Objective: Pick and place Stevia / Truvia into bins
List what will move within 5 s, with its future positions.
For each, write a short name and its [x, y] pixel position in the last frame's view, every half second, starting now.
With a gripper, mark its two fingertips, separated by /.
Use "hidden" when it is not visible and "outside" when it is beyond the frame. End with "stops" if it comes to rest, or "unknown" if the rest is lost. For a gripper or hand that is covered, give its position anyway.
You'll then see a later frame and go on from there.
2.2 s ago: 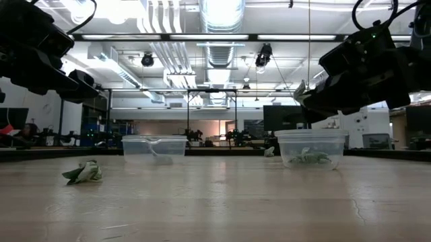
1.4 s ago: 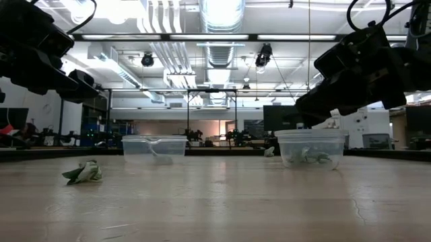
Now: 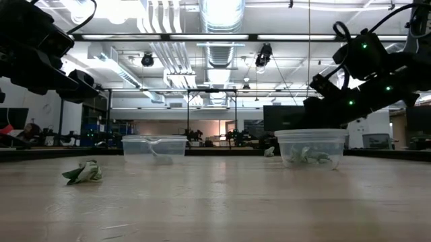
crumpled white sweetener packet: hidden hidden hidden hidden hidden hidden hidden [263, 120] [244, 101] [207, 98] [173, 102]
robot's right gripper: [288, 135]/[293, 135] [298, 131]/[305, 131] [287, 140]/[294, 140] [290, 134]/[297, 135] [288, 148]/[295, 148] [288, 159]/[294, 158] [298, 148]/[298, 148] [265, 125]/[265, 125] [244, 103]/[244, 103] [205, 102]/[205, 102] [167, 97]/[167, 97]

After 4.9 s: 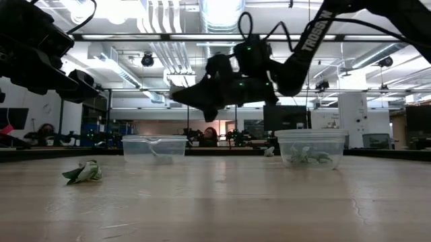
crumpled white sweetener packet: [175, 93] [165, 137] [160, 155] stops
robot's right gripper: [174, 96]/[174, 96] [159, 105]/[159, 108] [157, 97]/[156, 109] [176, 109]/[177, 124] [207, 145]/[216, 148] [227, 152]/[237, 151] [245, 152]/[255, 148] [255, 151]/[266, 146] [269, 142]/[281, 137] [265, 135]/[277, 134] [268, 136]/[280, 135]

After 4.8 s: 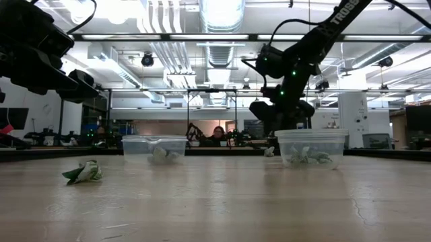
small crumpled sweetener packet: [269, 152] [269, 152] [269, 152] [269, 152] [273, 152] [252, 144] [212, 104] [186, 68] [181, 72] [163, 94] [153, 104]
robot's right gripper: [266, 136]/[278, 134] [268, 139]/[280, 138] [263, 151]/[274, 151] [265, 160]/[276, 159] [271, 160]/[272, 160] [258, 145]/[258, 145] [200, 107]/[200, 107] [185, 62]/[185, 62] [181, 71]/[181, 72] [162, 94]/[162, 94] [151, 98]/[151, 98]

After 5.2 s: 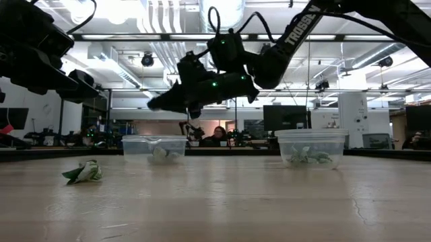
small crumpled sweetener packet: [152, 106] [151, 143] [151, 158] [151, 158] [150, 158] [146, 158] stops
robot's left gripper: [95, 98]/[78, 93] [95, 98]/[78, 93] [95, 98]/[78, 93] [95, 98]/[78, 93] [95, 98]/[78, 93] [95, 98]/[78, 92] [97, 94]/[81, 87] [95, 97]/[83, 84] [113, 86]/[111, 76] [114, 94]/[111, 86] [114, 95]/[111, 88]
robot's right gripper: [149, 102]/[150, 102] [150, 109]/[151, 110] [148, 106]/[153, 113] [146, 104]/[153, 115] [138, 103]/[143, 119] [142, 54]/[140, 77] [213, 11]/[203, 31] [270, 22]/[257, 41] [317, 14]/[295, 34] [336, 23]/[313, 41] [347, 43]/[325, 58]

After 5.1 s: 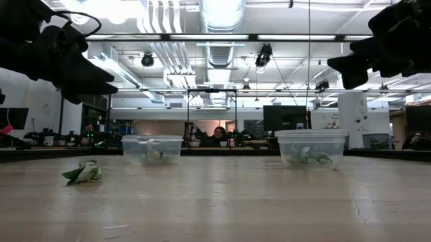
crumpled green-white sweetener packet: [84, 172] [84, 172] [84, 172] [84, 172] [84, 172] [84, 172] [84, 172] [85, 172] [87, 162] [151, 128] [189, 105]
robot's left gripper: [114, 94]/[112, 86] [118, 90]/[116, 82] [122, 98]/[121, 87] [119, 95]/[105, 79] [127, 93]/[100, 81] [133, 126]/[105, 122] [125, 145]/[99, 140] [118, 162]/[91, 158] [98, 152]/[96, 152] [164, 119]/[164, 119] [190, 99]/[190, 99]
robot's right gripper: [347, 48]/[327, 63] [344, 74]/[331, 84] [350, 81]/[333, 89] stops

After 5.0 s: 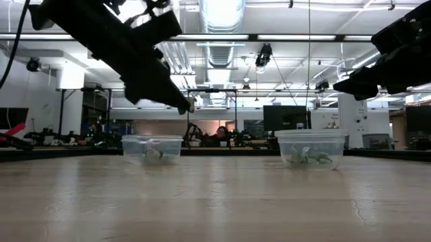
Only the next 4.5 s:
crumpled green-white sweetener packet: [189, 105] [168, 108] [166, 110] [155, 142] [151, 155] stops
robot's left gripper: [190, 99]/[190, 99] [168, 100]/[168, 100] [164, 100]/[165, 102] [164, 100]/[165, 103] [168, 98]/[169, 101] [189, 109]/[190, 111] [167, 89]/[167, 88] [130, 49]/[126, 46] [117, 45]/[113, 42] [95, 17]/[91, 13]

